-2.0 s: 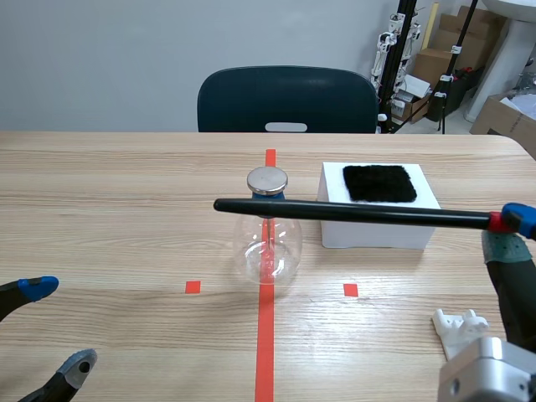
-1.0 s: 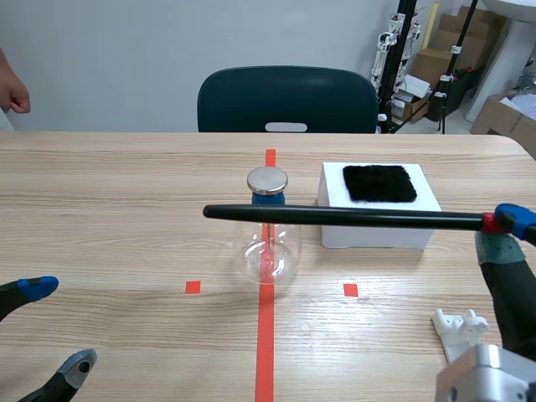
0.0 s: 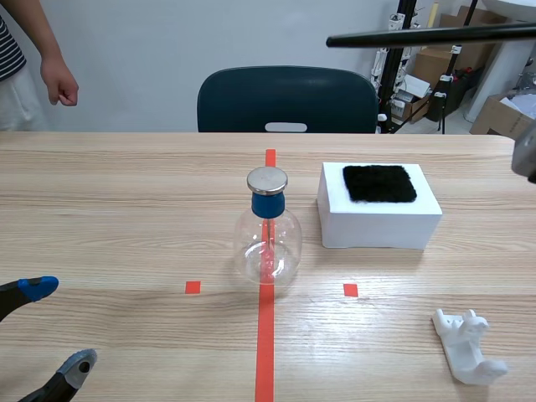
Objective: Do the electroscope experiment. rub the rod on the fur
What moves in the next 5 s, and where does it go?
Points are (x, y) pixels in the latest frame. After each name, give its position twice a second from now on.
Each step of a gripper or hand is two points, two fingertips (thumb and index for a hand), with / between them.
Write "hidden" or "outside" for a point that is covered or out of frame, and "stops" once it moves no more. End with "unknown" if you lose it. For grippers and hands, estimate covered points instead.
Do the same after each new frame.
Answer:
black rod with red end: (457, 35) (458, 48) (464, 68) (469, 99) (458, 129) (445, 145) (439, 150) (442, 146) (440, 144) (435, 143) (429, 142)
human hand: (54, 104)/(61, 99) (48, 100)/(55, 94) (32, 92)/(39, 86) (20, 97)/(27, 91) (26, 99)/(33, 92) (34, 98)/(41, 91) (40, 95)/(47, 89) stops
robot's right gripper: outside outside outside outside (529, 103)/(528, 95) (510, 121)/(508, 113) (504, 124)/(503, 117) (488, 110)/(486, 103) (491, 103)/(489, 96) (497, 104)/(494, 98) (492, 107)/(489, 100)

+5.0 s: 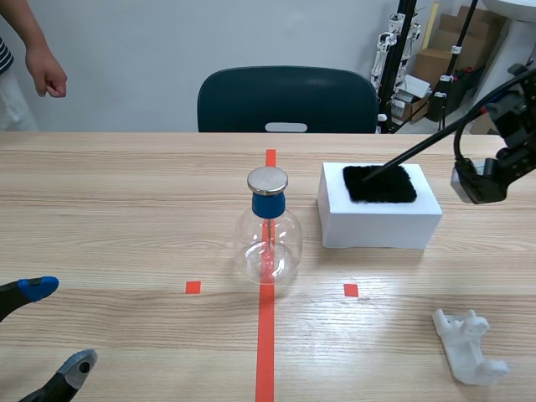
black rod with red end: (429, 142) (446, 141) (441, 139) (436, 142) (430, 145) (425, 144) (440, 144) (446, 143) (448, 145) (455, 142) (454, 141)
robot's right gripper: (492, 107)/(489, 100) (515, 101)/(512, 95) (521, 104)/(517, 97) (499, 108)/(496, 102) (490, 108)/(487, 102) (490, 108)/(488, 101) (503, 107)/(500, 100) (514, 108)/(511, 101) (517, 108)/(513, 101) (520, 106)/(517, 100) (501, 105)/(498, 98)

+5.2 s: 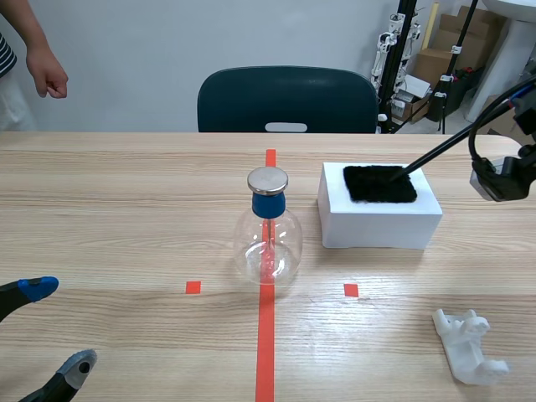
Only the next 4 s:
black rod with red end: (454, 140) (446, 145) (441, 133) (492, 83) (517, 90) (467, 154) (460, 156) stops
human hand: (43, 97)/(49, 90) (41, 96)/(48, 90) (42, 96)/(49, 89) (39, 99)/(46, 93) (30, 111)/(39, 106) outside outside outside outside
robot's right gripper: (520, 101)/(516, 95) (510, 109)/(507, 103) (517, 99)/(520, 90) outside outside outside outside stops

